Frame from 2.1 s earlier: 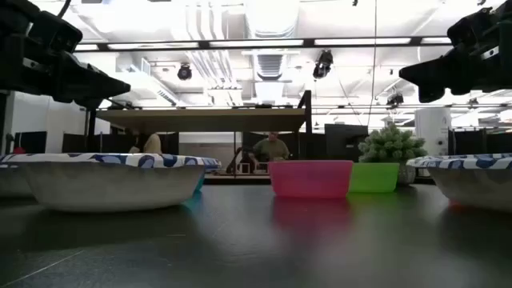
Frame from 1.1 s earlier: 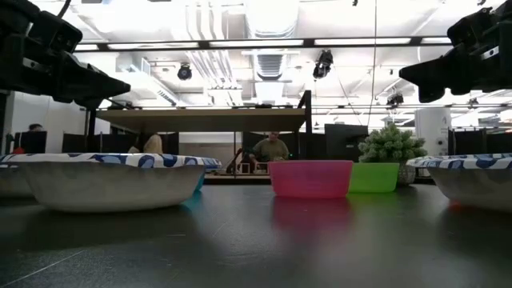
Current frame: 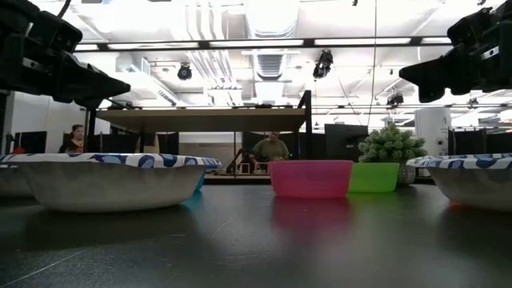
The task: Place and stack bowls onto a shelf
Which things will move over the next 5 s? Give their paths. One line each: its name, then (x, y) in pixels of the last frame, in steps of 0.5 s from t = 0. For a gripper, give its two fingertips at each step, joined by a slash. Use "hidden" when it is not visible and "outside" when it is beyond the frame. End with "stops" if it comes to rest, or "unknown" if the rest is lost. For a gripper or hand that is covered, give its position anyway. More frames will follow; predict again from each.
left gripper: (130, 86)/(130, 90) (130, 86)/(130, 90) (130, 86)/(130, 90) (130, 86)/(130, 90) (134, 87)/(134, 90) (130, 58)/(134, 71) outside outside outside outside outside
right gripper: (399, 72)/(399, 75) (399, 72)/(399, 75) (399, 72)/(399, 75) (399, 72)/(399, 75) (399, 72)/(399, 75) (400, 56)/(399, 60) (385, 40)/(384, 44) (369, 24)/(368, 28) (357, 11)/(356, 15) outside outside

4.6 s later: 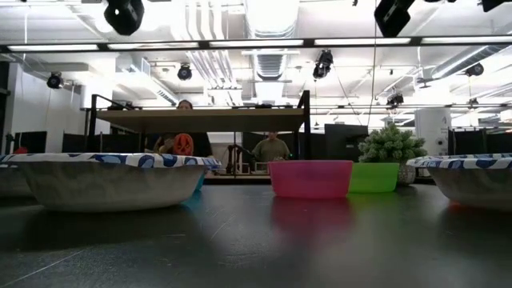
green plastic bowl: (371, 177) (371, 177) (371, 177) (371, 177) (371, 177) (371, 177) (371, 177) (371, 177) (371, 177) (360, 152) (332, 89)
right gripper: outside outside (406, 57)/(382, 42) (394, 85)/(379, 62) (381, 93)/(368, 66) (352, 102)/(343, 70) (349, 104)/(340, 66) (352, 126)/(346, 99) (357, 154)/(353, 141) (350, 144)/(348, 140) (329, 79)/(327, 76)

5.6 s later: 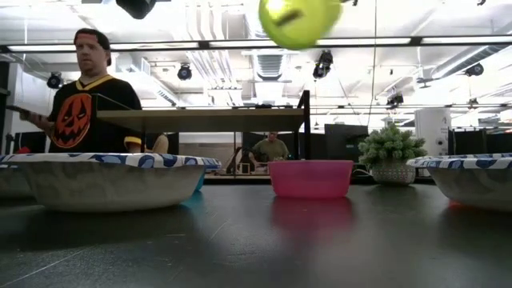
green plastic bowl: (300, 14) (267, 70) (263, 96) (263, 101) stops
blue-patterned paper bowl: (110, 181) (110, 181) (110, 181) (110, 181) (110, 181) (110, 181) (110, 181) (110, 181) (110, 179) (114, 163) (140, 99)
left gripper: outside outside outside outside outside outside (101, 113)/(111, 110) (101, 166)/(118, 159) (110, 169)/(120, 165) (128, 152)/(133, 150) (148, 88)/(153, 85)
right gripper: (302, 0)/(301, 0) (265, 57)/(264, 54) (256, 86)/(257, 81) (262, 74)/(261, 68) (281, 47)/(277, 42) (313, 24)/(309, 19) (346, 9)/(343, 3) (350, 7)/(348, 2) (352, 7)/(351, 2) stops

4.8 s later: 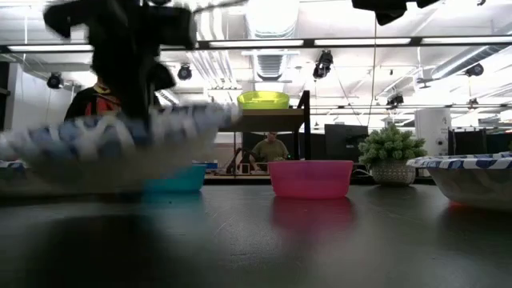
blue-patterned paper bowl: (118, 149) (166, 42) (176, 67) (179, 90) (180, 95) (180, 98) (178, 101) (170, 102) stops
left gripper: (141, 134)/(146, 131) (157, 34)/(161, 32) (158, 60)/(162, 58) (161, 84)/(165, 81) (162, 91)/(166, 89) (164, 91)/(168, 88) (169, 89)/(174, 87) (170, 93)/(176, 91) (171, 96)/(178, 94) outside outside
right gripper: (354, 8)/(352, 3) (354, 9)/(352, 4) (354, 9)/(352, 4) (354, 9)/(352, 4) (354, 10)/(352, 5) (354, 10)/(352, 5) (354, 10)/(352, 5) (354, 10)/(352, 5) (352, 14)/(350, 9) (346, 26)/(344, 19) (341, 38)/(339, 29)

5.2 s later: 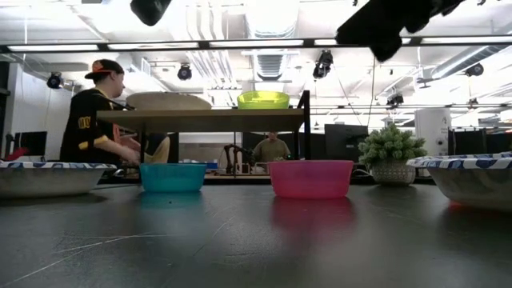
pink plastic bowl: (310, 178) (310, 178) (310, 178) (310, 178) (310, 178) (310, 178) (310, 178) (306, 170) (272, 101) (237, 18) (254, 31)
left gripper: outside outside outside outside outside (159, 17)/(160, 14) (162, 20)/(162, 17) (162, 20)/(162, 17) (162, 18)/(163, 15) (163, 14)/(164, 11) (167, 10)/(168, 7)
right gripper: (338, 43)/(336, 34) (318, 50)/(313, 41) (310, 54)/(302, 43) (315, 66)/(304, 50) (288, 117)/(294, 112) (271, 159)/(287, 159) (272, 175)/(284, 173) (273, 162)/(279, 160) (250, 86)/(255, 84) (224, 4)/(227, 3) (240, 19)/(242, 16)

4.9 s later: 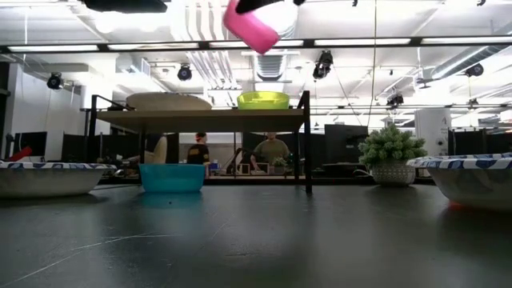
pink plastic bowl: (250, 26) (266, 53) (267, 61) (267, 71) (266, 80) (265, 90) (264, 96) stops
left gripper: (166, 10)/(166, 7) (173, 8)/(174, 4) (181, 11)/(183, 7) (182, 12)/(184, 8) (182, 12)/(184, 8) (182, 12)/(184, 8) (182, 12)/(184, 8) (182, 13)/(183, 9) (177, 24)/(178, 17) (162, 40)/(161, 28) (141, 41)/(139, 27)
right gripper: (237, 13)/(238, 10) (254, 46)/(255, 42) (256, 56)/(257, 52) (255, 65)/(256, 62) (254, 75)/(255, 72) (252, 85)/(253, 82) (250, 83)/(256, 80) (248, 76)/(258, 75) (248, 56)/(256, 57) (255, 36)/(260, 35) (273, 29)/(271, 22)

